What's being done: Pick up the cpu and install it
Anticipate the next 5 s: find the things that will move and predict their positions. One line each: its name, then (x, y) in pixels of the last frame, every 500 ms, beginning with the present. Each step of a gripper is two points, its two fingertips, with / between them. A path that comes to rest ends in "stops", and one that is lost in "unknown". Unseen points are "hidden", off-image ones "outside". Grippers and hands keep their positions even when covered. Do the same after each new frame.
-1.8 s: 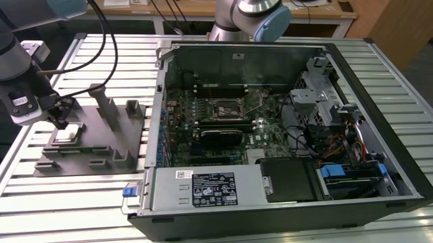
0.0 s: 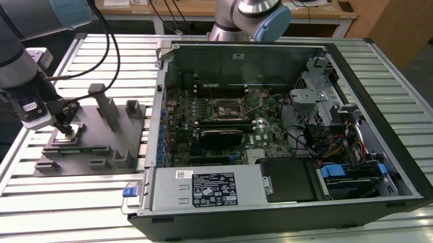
gripper: (72, 133)/(72, 134) (72, 134)/(72, 134) (74, 134)/(70, 134) (78, 133)/(65, 134) (82, 132)/(61, 133) stops

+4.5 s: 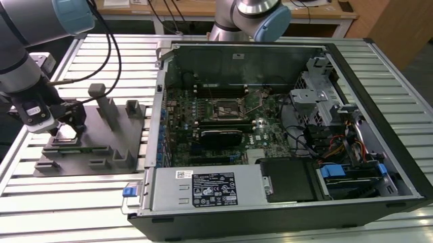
square silver CPU: (67, 133) (67, 133) (67, 133) (67, 133) (67, 133) (67, 133) (65, 130) (63, 128) (61, 125) (59, 122) (54, 116)
gripper: (84, 135)/(62, 136) (84, 135)/(61, 136) (84, 135)/(61, 136) (84, 135)/(61, 136) (82, 135)/(64, 136) (82, 135)/(64, 136) (81, 134)/(62, 134) (79, 131)/(60, 132) (77, 129)/(58, 130) (74, 125)/(54, 126) (71, 121)/(50, 121)

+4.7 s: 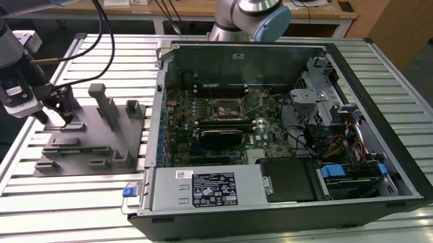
square silver CPU: (58, 120) (51, 113) (46, 107) (42, 103) (37, 98) (33, 93) (28, 88) (22, 81) (14, 72) (9, 65) (6, 62)
gripper: (73, 124)/(53, 124) (66, 115)/(46, 116) (64, 112)/(42, 112) (60, 107)/(39, 108) (57, 103)/(35, 104) (54, 99)/(31, 100) (50, 94)/(27, 95) (46, 88)/(22, 89) (41, 81)/(16, 82) (35, 74)/(9, 75) (31, 69)/(5, 69)

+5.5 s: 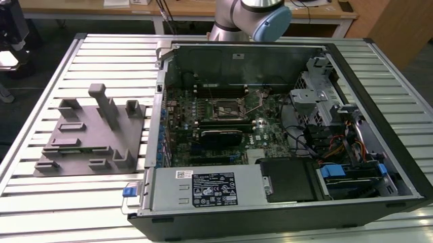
square silver CPU: (5, 59) (12, 59) (19, 59) (26, 59) (33, 59) (40, 59) (49, 59) (58, 59) (67, 59) (79, 59) (89, 59)
gripper: (32, 68)/(5, 69) (36, 69)/(10, 69) (44, 68)/(17, 69) (50, 68)/(24, 69) (58, 68)/(31, 69) (65, 68)/(39, 69) (73, 68)/(47, 69) (81, 68)/(55, 69) (89, 68)/(63, 69) (98, 68)/(73, 69) (108, 68)/(83, 69)

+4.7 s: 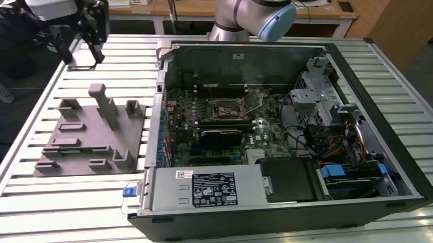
square silver CPU: (83, 59) (93, 59) (103, 59) (112, 59) (121, 59) (130, 59) (139, 59) (147, 59) (156, 60) (166, 60) (172, 62)
gripper: (102, 68)/(77, 69) (112, 68)/(86, 69) (121, 68)/(96, 69) (131, 68)/(106, 69) (139, 68)/(115, 69) (148, 68)/(124, 68) (156, 68)/(132, 68) (164, 68)/(139, 68) (172, 68)/(148, 69) (180, 68)/(156, 69) (186, 69)/(163, 70)

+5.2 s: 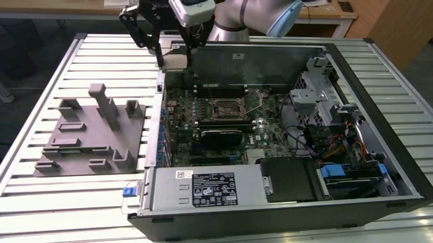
square silver CPU: (175, 62) (180, 65) (185, 68) (192, 70) (198, 72) (205, 75) (211, 77) (216, 79) (220, 81) (225, 83) (227, 84)
gripper: (189, 70)/(165, 71) (193, 72)/(170, 73) (198, 75)/(175, 76) (204, 78)/(182, 79) (211, 80)/(189, 81) (217, 82)/(196, 83) (223, 84)/(202, 84) (227, 84)/(206, 85) (231, 86)/(211, 87) (234, 88)/(215, 88) (237, 90)/(217, 90)

